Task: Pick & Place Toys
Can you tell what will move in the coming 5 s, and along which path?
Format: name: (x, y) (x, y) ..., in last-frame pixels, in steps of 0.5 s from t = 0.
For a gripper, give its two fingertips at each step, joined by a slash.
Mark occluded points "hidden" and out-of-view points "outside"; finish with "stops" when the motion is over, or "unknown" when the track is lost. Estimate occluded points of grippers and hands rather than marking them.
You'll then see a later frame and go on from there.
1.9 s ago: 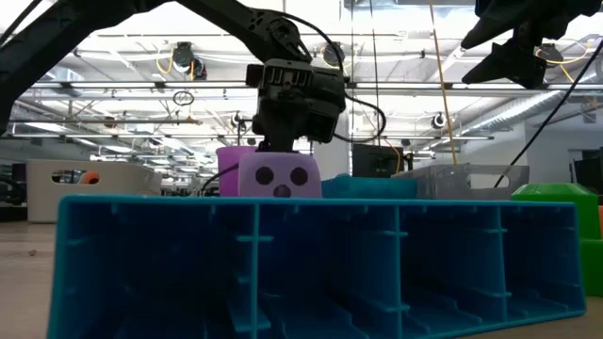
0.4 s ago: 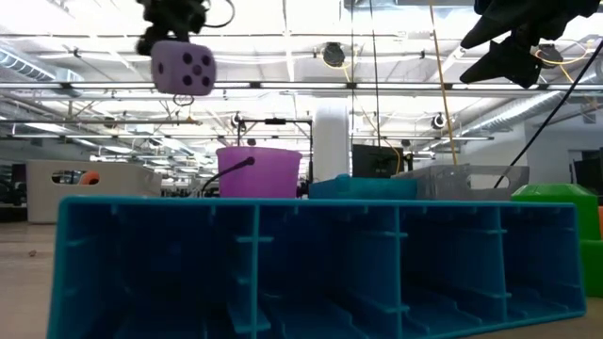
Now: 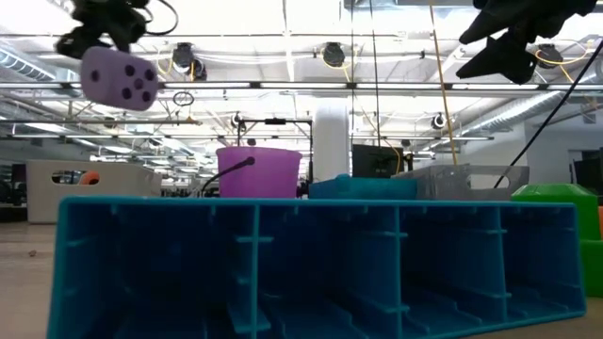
purple plush die: (119, 79) (99, 112) (96, 140) (96, 159) (93, 172) (91, 184) stops
robot's left gripper: (111, 71)/(126, 58) (93, 102)/(112, 91) (82, 130)/(103, 120) (87, 151)/(108, 141) (85, 166)/(107, 157) (88, 167)/(117, 155) (99, 148)/(130, 133) (158, 92)/(174, 68) outside outside outside
robot's right gripper: (461, 44)/(459, 75) (446, 37)/(446, 68) stops

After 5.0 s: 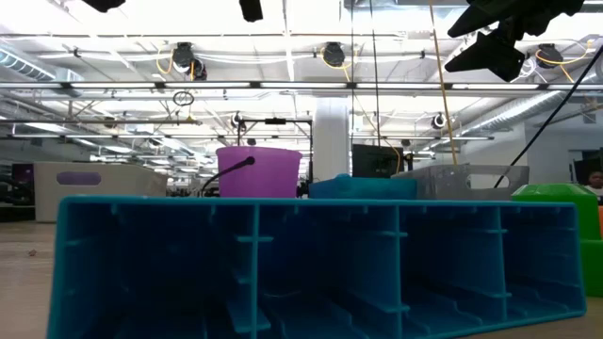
flat green toy block: hidden hidden hidden hidden hidden hidden hidden hidden hidden (343, 87) (359, 122)
robot's right gripper: (449, 36)/(447, 67) (449, 36)/(447, 67) (449, 36)/(447, 67) (447, 32)/(445, 64) outside (387, 3)/(370, 39) (362, 167)/(347, 172) (380, 232)/(360, 228) (364, 215)/(354, 216) (343, 93)/(344, 103) (370, 115)/(375, 122)

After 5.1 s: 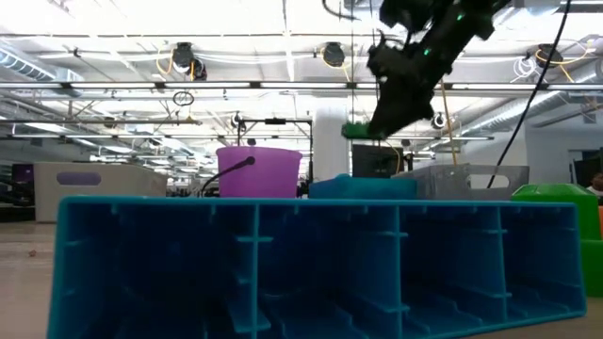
flat green toy block: (363, 131) (355, 172) (356, 181) (356, 181) (356, 181) (356, 181) (356, 181) (356, 181) (356, 181) (356, 181) hidden
robot's right gripper: (372, 129)/(378, 134) (367, 171)/(374, 175) (362, 170)/(369, 175) (321, 91)/(328, 115) outside outside outside outside outside/(377, 63) (440, 15)/(342, 114) (436, 99)/(337, 162)

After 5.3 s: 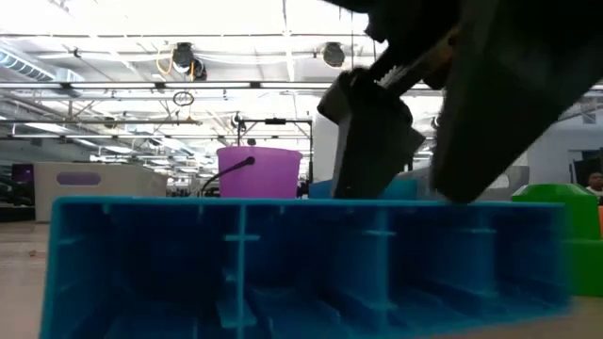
long blue toy block: (304, 269) (292, 253) (278, 243) (261, 229) (265, 155) (270, 81) (317, 76) (357, 121) (364, 154) (365, 171) (367, 176)
robot's right gripper: (452, 171)/(357, 206) (402, 211)/(348, 220) (379, 211)/(338, 219) (363, 206)/(333, 214) (349, 202)/(330, 208) (318, 93)/(310, 109) (346, 64)/(350, 72) (361, 107)/(372, 110) (367, 148)/(382, 153) (355, 153)/(373, 161) (339, 139)/(360, 154)

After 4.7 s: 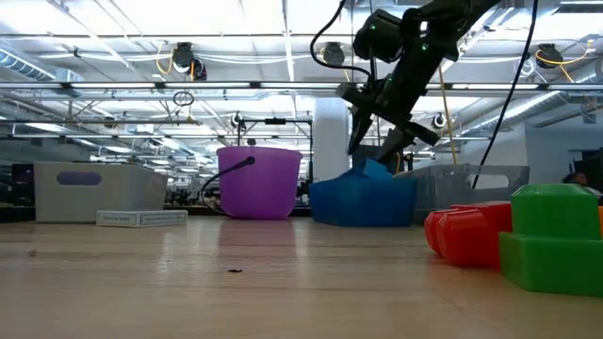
orange toy block: (571, 229) (571, 229) (571, 229) (571, 229) (571, 229) (571, 229) (571, 229) (571, 229) (571, 229) (560, 223) (542, 213)
robot's right gripper: (353, 153)/(374, 163) (310, 95)/(324, 118) outside outside (554, 65)/(486, 86) (580, 80)/(487, 99) (593, 138)/(479, 151) outside/(496, 199) outside/(508, 227) (582, 234)/(512, 230) (570, 233)/(510, 229)

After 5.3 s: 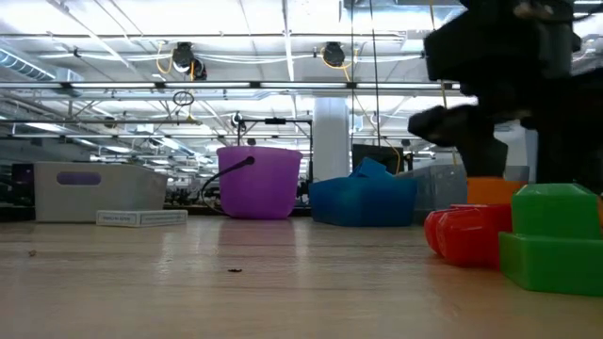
orange toy block: (531, 207) (464, 187) (396, 167) (356, 163) (352, 172) stops
red toy block: (490, 235) (490, 235) (490, 235) (490, 235) (490, 235) (490, 235) (490, 235) (490, 235) (490, 235) (496, 233) (503, 230)
robot's right gripper: (540, 214)/(494, 214) (402, 102)/(395, 110) (350, 122)/(354, 128) (347, 153)/(352, 157) (338, 144)/(347, 151) (295, 4)/(296, 38) outside (493, 31)/(402, 47) (515, 163)/(427, 153) (511, 213)/(426, 197) (474, 226)/(434, 217)

